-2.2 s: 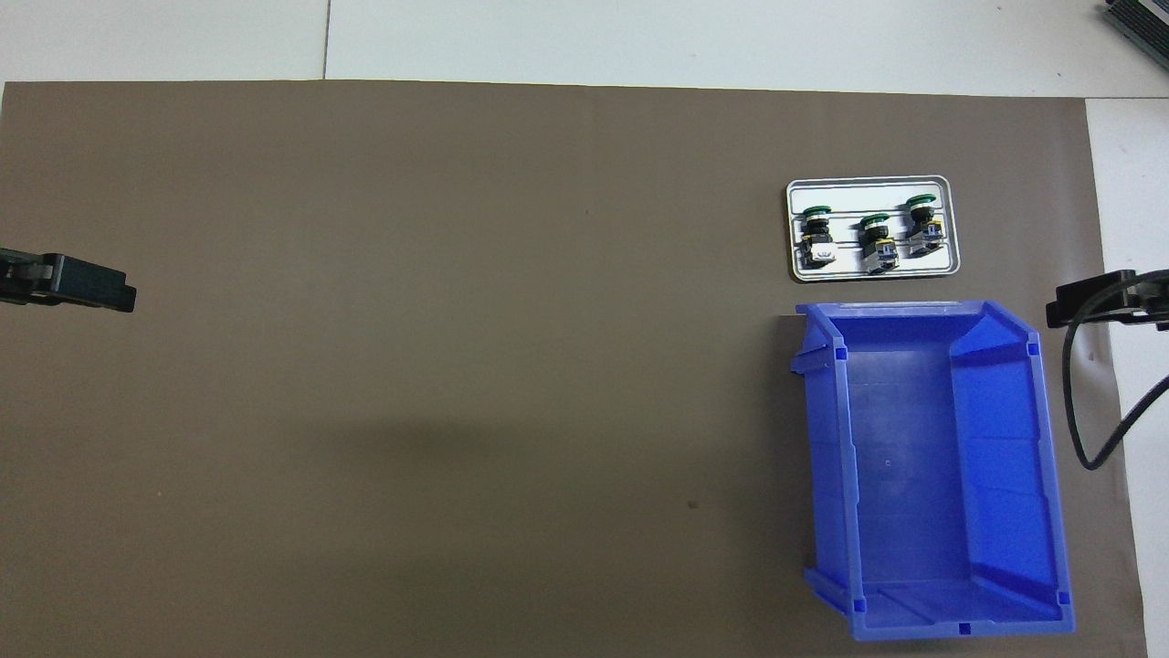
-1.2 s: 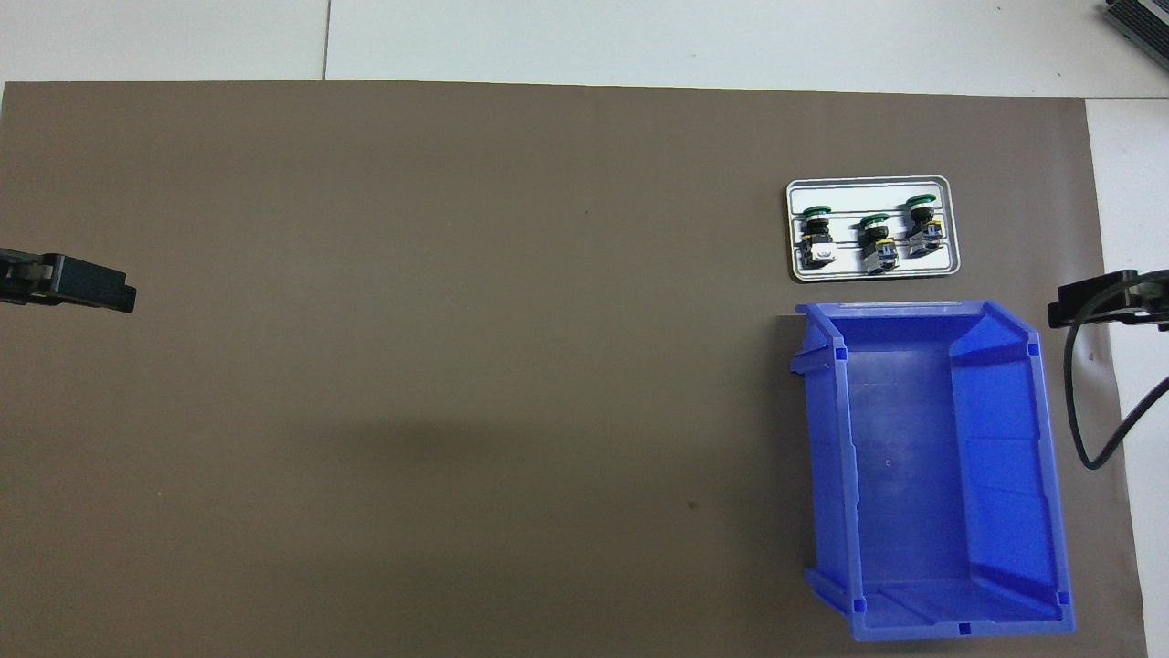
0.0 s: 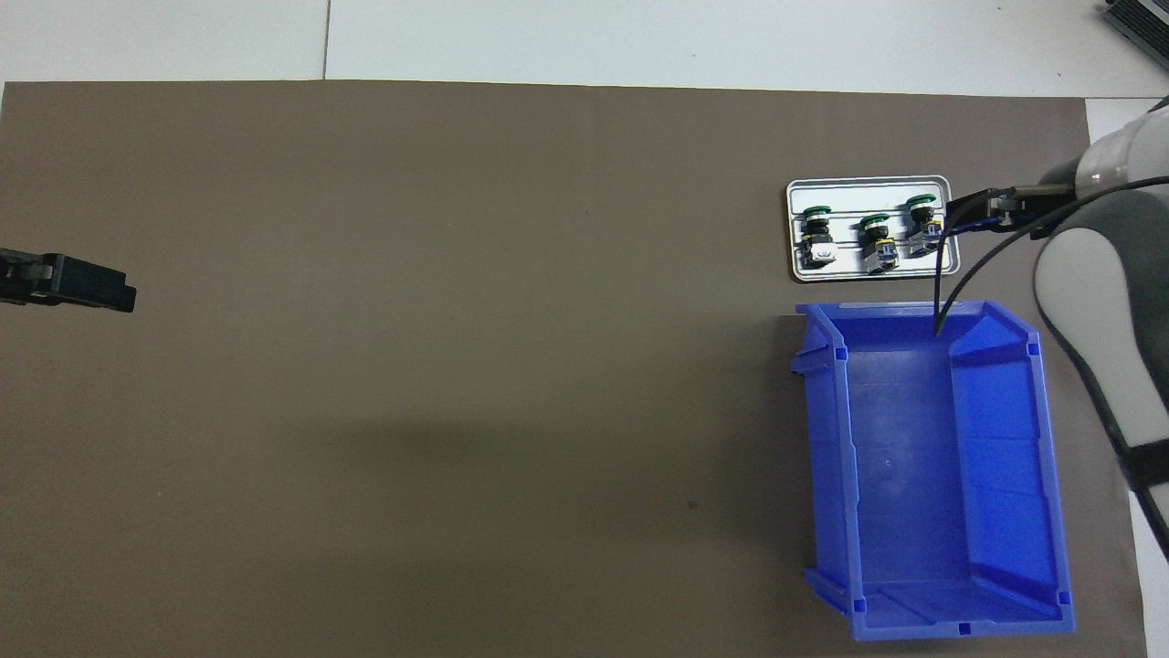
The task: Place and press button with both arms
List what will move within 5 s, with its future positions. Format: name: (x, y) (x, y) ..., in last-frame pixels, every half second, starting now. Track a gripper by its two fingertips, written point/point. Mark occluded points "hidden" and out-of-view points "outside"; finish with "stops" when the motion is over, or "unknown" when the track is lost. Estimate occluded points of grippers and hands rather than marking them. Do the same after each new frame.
green push button switch: (879, 243) (879, 243) (879, 243) (879, 243) (879, 243) (871, 202) (770, 206) (630, 259) (582, 314) (539, 364) hidden
robot's right gripper: (1030, 230)/(949, 228) (934, 227)/(868, 228) (917, 246)/(856, 248) (904, 245)/(849, 243) (886, 243)/(865, 242) (900, 193)/(878, 186) (789, 202)/(773, 182) (617, 290)/(612, 265) (540, 364)/(537, 342) (541, 376)/(540, 354) (548, 375)/(539, 316)

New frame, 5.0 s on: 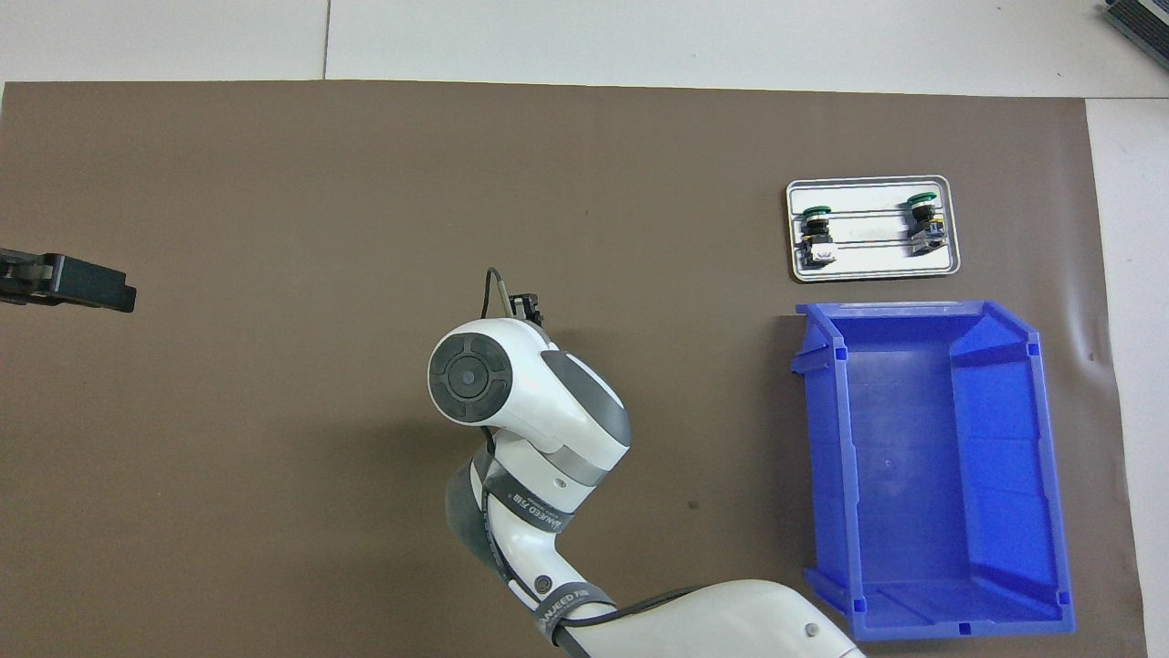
green push button switch: hidden (539, 367) (539, 367) (539, 367) (539, 367) hidden hidden hidden hidden hidden (418, 342)
robot's left gripper: (120, 297)/(17, 291) (121, 284)/(17, 277) (180, 297)/(88, 259) (351, 333)/(291, 265) (487, 383)/(461, 310) (549, 405)/(534, 338) (561, 396)/(548, 334) (564, 397)/(552, 345) (562, 383)/(555, 357) (535, 347)/(522, 321) (456, 347)/(445, 321)
robot's right gripper: (546, 377)/(538, 319) (668, 285)/(635, 214) (862, 223)/(800, 172) (1054, 217)/(969, 182) outside/(1097, 270) outside/(1084, 306) (1160, 318)/(1055, 311) stops

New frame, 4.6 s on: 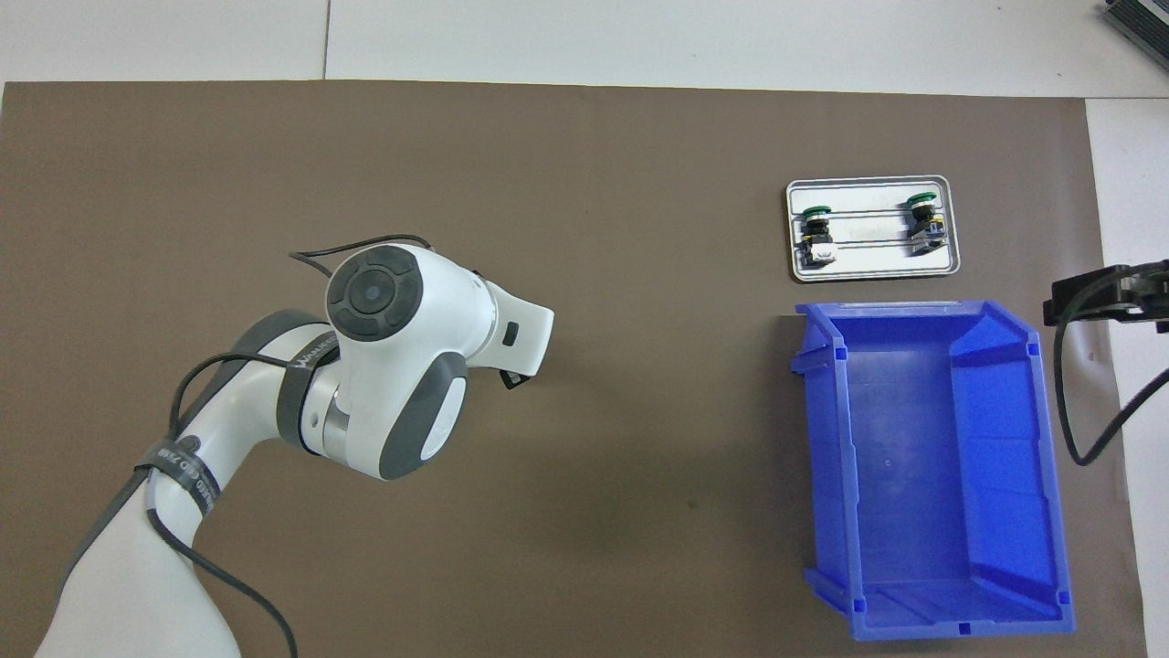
green push button switch: hidden (418, 342) (445, 341) (479, 340) (533, 338) (541, 337) (535, 342) (525, 344) (512, 355) stops
robot's left gripper: (523, 347)/(510, 321) (438, 351)/(427, 324) (415, 346)/(403, 320) (493, 343)/(478, 320) (558, 336)/(541, 314) (556, 340)/(539, 318) (550, 342)/(533, 322) (542, 345)/(524, 324) (532, 351)/(493, 312) (522, 341)/(480, 306) (498, 329)/(464, 295)

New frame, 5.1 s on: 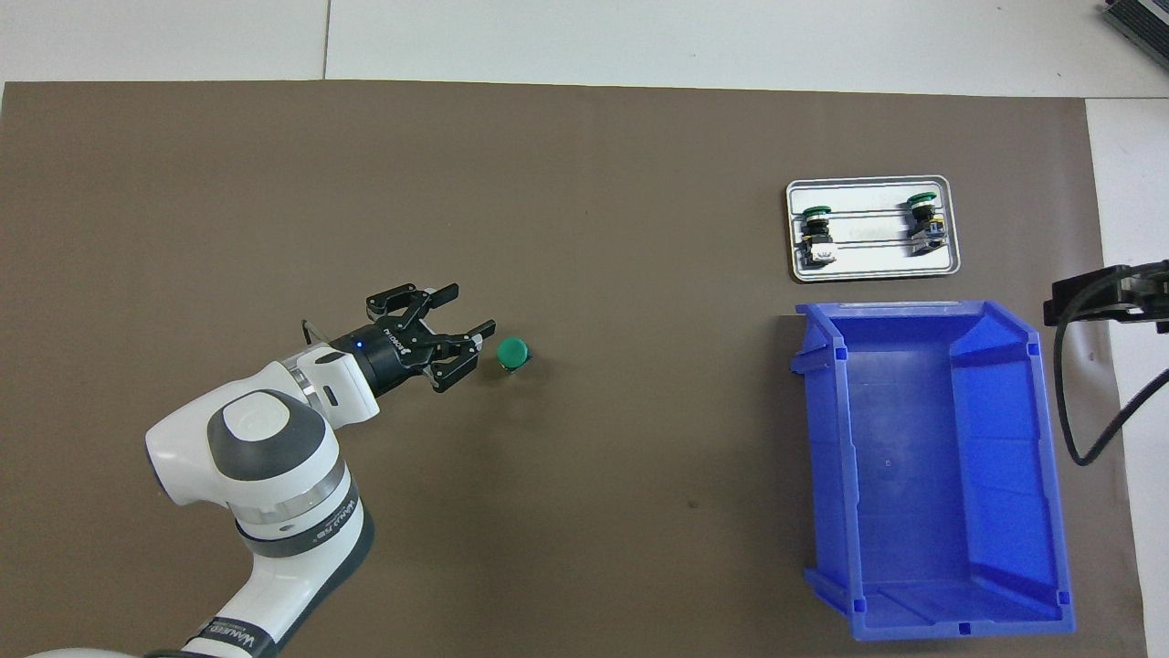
robot's left gripper: (489, 320)/(454, 286) (486, 296)/(451, 264) (439, 249)/(404, 221) (439, 248)/(402, 224) (457, 279)/(421, 256) (477, 308)/(476, 308) (503, 341)/(503, 341) (509, 354)/(509, 353) (507, 351)/(506, 351) (431, 331)/(409, 319) (310, 326)/(236, 309)

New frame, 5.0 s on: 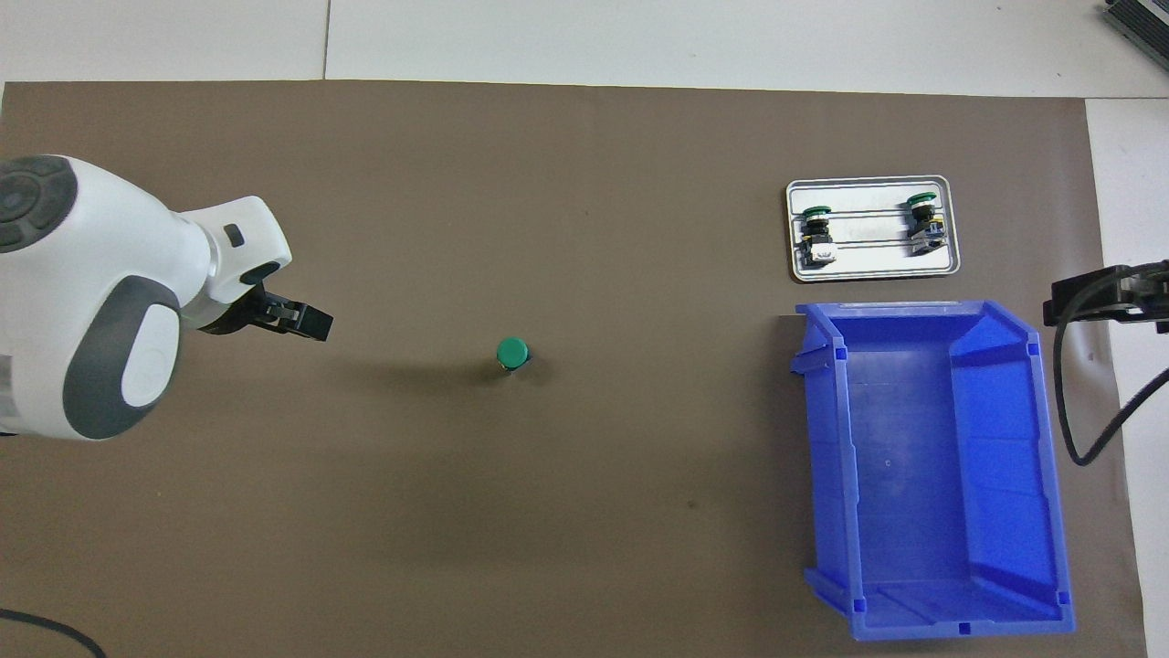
robot's left gripper: (315, 327)/(241, 310) (153, 282)/(59, 275) (83, 281)/outside (85, 287)/outside (95, 287)/outside (99, 297)/outside (107, 307)/outside (107, 307)/(0, 303) (109, 308)/(3, 305) stops
robot's right gripper: (1158, 320)/(1053, 314) (1158, 320)/(1053, 314) (1158, 320)/(1053, 314) (1158, 320)/(1053, 314) (1158, 320)/(1053, 314) (1158, 320)/(1053, 314) (1158, 320)/(1053, 314) (1158, 320)/(1053, 314) (1125, 326)/(1026, 317) (895, 327)/(803, 314) (619, 355)/(541, 341)

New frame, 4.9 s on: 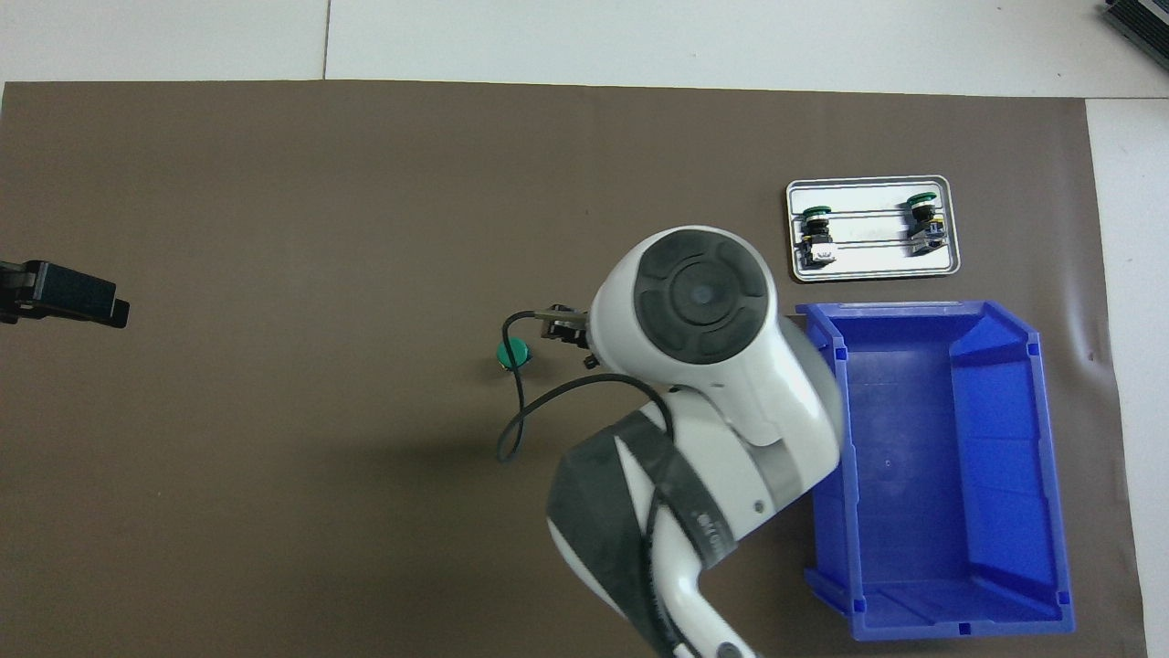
green push button switch: (513, 355) hidden hidden hidden hidden hidden (919, 274) (922, 338) (907, 381) stops
robot's left gripper: (113, 313)/(8, 310) (105, 313)/outside (100, 312)/outside stops
robot's right gripper: (655, 349)/(575, 335) (552, 366)/(483, 359) (549, 354)/(484, 347) (542, 356)/(494, 351) (543, 333)/(513, 328) (690, 248)/(656, 244) (917, 240)/(879, 244) (940, 340)/(907, 342) (915, 380)/(885, 381) (961, 361)/(890, 362) (1048, 319)/(961, 314)

